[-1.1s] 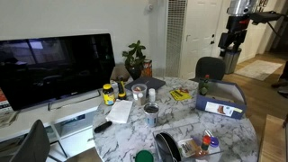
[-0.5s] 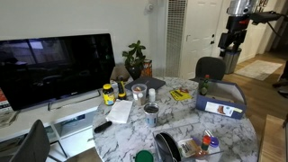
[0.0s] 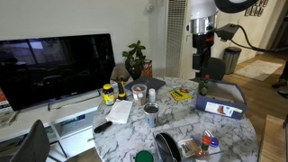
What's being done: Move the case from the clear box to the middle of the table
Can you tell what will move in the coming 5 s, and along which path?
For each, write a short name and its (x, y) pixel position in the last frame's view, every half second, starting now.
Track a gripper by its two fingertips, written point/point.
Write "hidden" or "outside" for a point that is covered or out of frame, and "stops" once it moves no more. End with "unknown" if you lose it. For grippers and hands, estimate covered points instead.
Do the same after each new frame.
gripper: (205, 68)/(199, 76) (197, 75)/(190, 83) (184, 109)/(173, 113) (181, 119)/(169, 123) (186, 126)/(176, 132) (184, 132)/(174, 139) (187, 130)/(176, 137) (181, 132)/(171, 141) (179, 134)/(169, 141) (174, 138)/(168, 142) (173, 139)/(172, 140)

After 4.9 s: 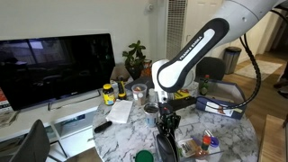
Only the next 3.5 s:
black zippered glasses case: (167, 149) (176, 144) (178, 122) (177, 105) (179, 100) (179, 104) (176, 111) (176, 114)
gripper: (173, 139)/(171, 140) (182, 132)/(180, 133) (185, 109)/(184, 110) (187, 99)/(185, 98) (193, 96)/(191, 95) (188, 103)/(187, 102) (187, 109)/(186, 108) (190, 106)/(181, 105)

